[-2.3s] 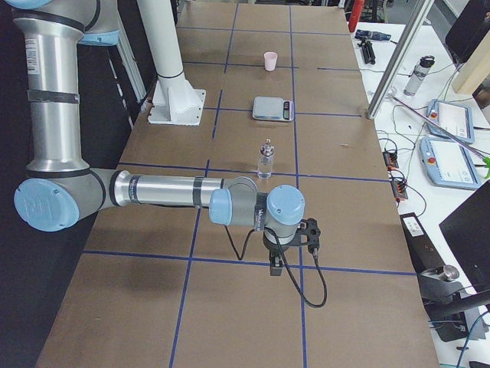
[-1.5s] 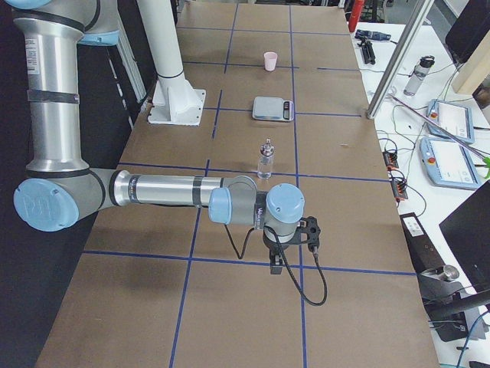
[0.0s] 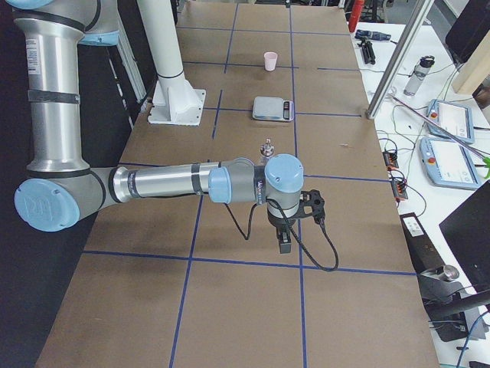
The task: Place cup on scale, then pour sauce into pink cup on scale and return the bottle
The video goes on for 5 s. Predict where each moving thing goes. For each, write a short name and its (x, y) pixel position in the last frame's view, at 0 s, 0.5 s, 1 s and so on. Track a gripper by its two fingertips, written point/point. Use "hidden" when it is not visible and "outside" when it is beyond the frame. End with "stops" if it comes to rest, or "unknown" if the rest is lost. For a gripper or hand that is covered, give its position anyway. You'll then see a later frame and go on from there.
robot's left gripper: (290, 3)/(289, 7) (279, 17)/(280, 22) (271, 34)/(273, 40) (272, 41)/(274, 47) (274, 44)/(277, 51) (270, 48)/(272, 55) (270, 49)/(272, 56) (269, 51)/(271, 58) (269, 54)/(270, 58) (269, 55)/(269, 55) (268, 48)/(268, 48)

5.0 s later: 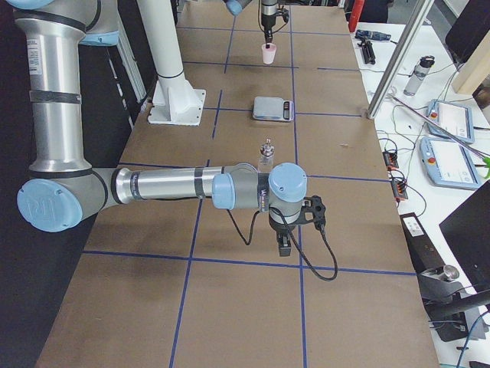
pink cup: (269, 54) (270, 67) (272, 81) (273, 95) (271, 96) (270, 97) (269, 97) hidden hidden hidden (269, 97)
robot's left gripper: (268, 48)/(268, 48) (272, 56)/(272, 56) (273, 76)/(273, 76) (271, 88)/(271, 89) (269, 90)/(269, 90) (269, 91)/(269, 91) (267, 86)/(271, 93) (263, 76)/(269, 83) (265, 58)/(270, 65) (267, 48)/(271, 55) (268, 46)/(271, 53)
robot's right gripper: (279, 223)/(282, 250) (280, 221)/(284, 248) (281, 219)/(285, 247) (282, 219)/(286, 246) (282, 219)/(286, 246) (282, 218)/(286, 245) (282, 218)/(286, 245) (284, 215)/(289, 242) (274, 178)/(279, 203) (263, 153)/(263, 176) (249, 131)/(245, 149)

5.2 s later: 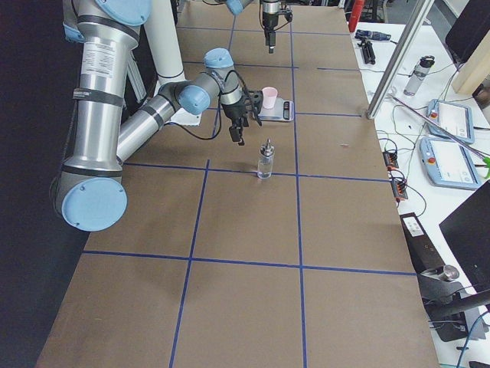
robot's left gripper: (268, 46)/(271, 53) (268, 41)/(269, 49) (273, 26)/(270, 34) (278, 16)/(273, 25) stops
robot's right gripper: (246, 128)/(242, 145) (244, 125)/(241, 140) (246, 129)/(245, 145) (252, 141)/(253, 158) (250, 148)/(253, 164) (250, 153)/(253, 168) (252, 155)/(255, 170) (253, 156)/(256, 171) (254, 157)/(257, 172) (257, 157)/(260, 172) (262, 159)/(265, 173)

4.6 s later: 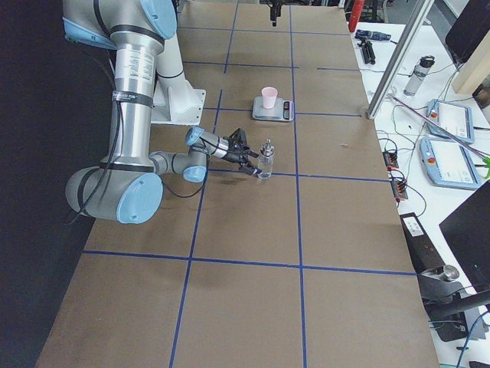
clear glass sauce bottle with metal spout: (266, 160) (266, 160) (266, 160) (266, 160) (266, 160) (271, 148) (276, 135) (279, 121) (281, 108) (282, 98) (279, 96)
robot's left gripper: (279, 17)/(275, 26) (279, 17)/(275, 26) (279, 17)/(275, 26) (280, 17)/(275, 26) (280, 17)/(276, 26) (280, 17)/(276, 26) (280, 15)/(275, 24) (283, 7)/(277, 16) (286, 5)/(280, 14) (288, 1)/(282, 10) (291, 1)/(285, 11)
robot's right gripper: (258, 157)/(261, 172) (263, 159)/(265, 173) (265, 159)/(268, 174) (267, 159)/(270, 173) (268, 159)/(271, 172) (275, 152)/(277, 162) (279, 136)/(283, 145) (281, 119)/(285, 127) (283, 103)/(288, 109) (285, 104)/(291, 108) (288, 104)/(293, 106)

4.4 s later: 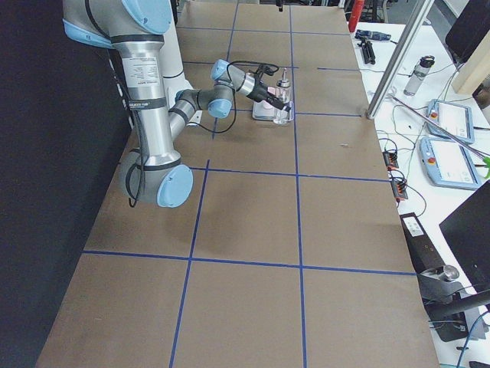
clear glass sauce bottle with metal spout: (283, 99) (280, 97) (277, 95) (274, 93) (277, 94) (280, 96) (283, 98) (284, 100) stops
robot's right gripper: (285, 105)/(290, 110) (288, 103)/(293, 107) (285, 103)/(290, 103) (279, 103)/(284, 100) (281, 103)/(286, 99) (286, 104)/(290, 98) (289, 108)/(293, 101) (291, 106)/(294, 97) (291, 107)/(293, 97) stops

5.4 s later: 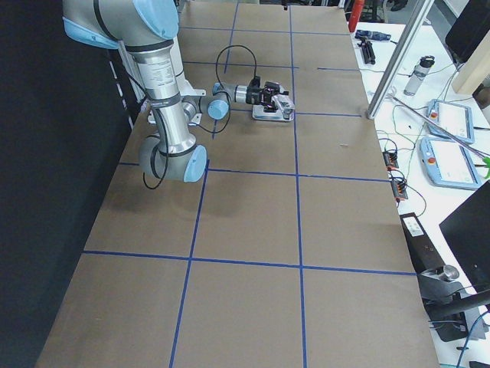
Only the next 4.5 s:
clear glass sauce bottle with metal spout: (281, 102) (281, 102) (281, 102) (281, 102) (281, 101) (281, 100) (281, 98) (280, 91) (279, 84) (278, 80)
robot's right gripper: (288, 107)/(289, 95) (288, 106)/(289, 95) (288, 107)/(289, 95) (288, 107)/(289, 95) (288, 106)/(289, 95) (288, 105)/(289, 93) (288, 104)/(289, 93) (287, 101)/(289, 91) (285, 92)/(288, 85) (283, 92)/(286, 91)

